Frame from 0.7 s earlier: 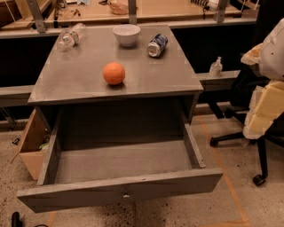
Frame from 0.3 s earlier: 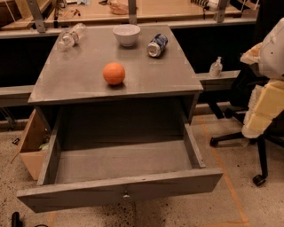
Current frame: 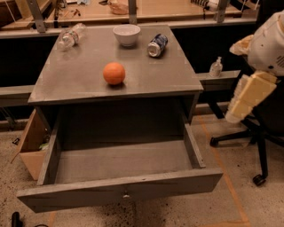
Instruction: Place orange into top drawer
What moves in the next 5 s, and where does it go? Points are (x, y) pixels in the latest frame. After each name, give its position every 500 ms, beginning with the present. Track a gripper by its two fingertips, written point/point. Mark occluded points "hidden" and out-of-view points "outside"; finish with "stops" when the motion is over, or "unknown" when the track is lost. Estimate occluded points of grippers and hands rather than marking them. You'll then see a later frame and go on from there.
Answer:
orange: (114, 74) (114, 74) (114, 74) (114, 74) (114, 74) (114, 74) (114, 74) (113, 72) (111, 69) (113, 69) (120, 81)
robot gripper with yellow padded fingers: (231, 118)/(231, 50) (190, 99)/(196, 41) (166, 91)/(175, 42) (150, 89)/(161, 48) (137, 87)/(148, 50) (125, 83)/(139, 49) (116, 82)/(130, 52) (110, 81)/(120, 58) (109, 78)/(114, 59) (111, 79)/(114, 58) (118, 92)/(121, 70)

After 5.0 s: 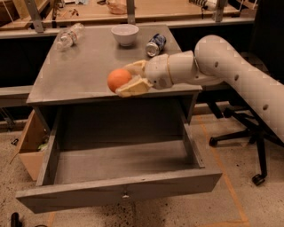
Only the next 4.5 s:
orange: (120, 81) (120, 106) (121, 119) (123, 128) (126, 142) (127, 149) (128, 150) (129, 151) (134, 153) (142, 155)
robot gripper with yellow padded fingers: (118, 92)/(121, 70) (119, 118)/(121, 94) (120, 131)/(122, 107) (121, 140)/(124, 116) (123, 153)/(127, 131) (125, 160)/(129, 138) (126, 161)/(129, 138) (127, 163)/(133, 132) (138, 160)/(145, 133) (155, 147)/(158, 138)

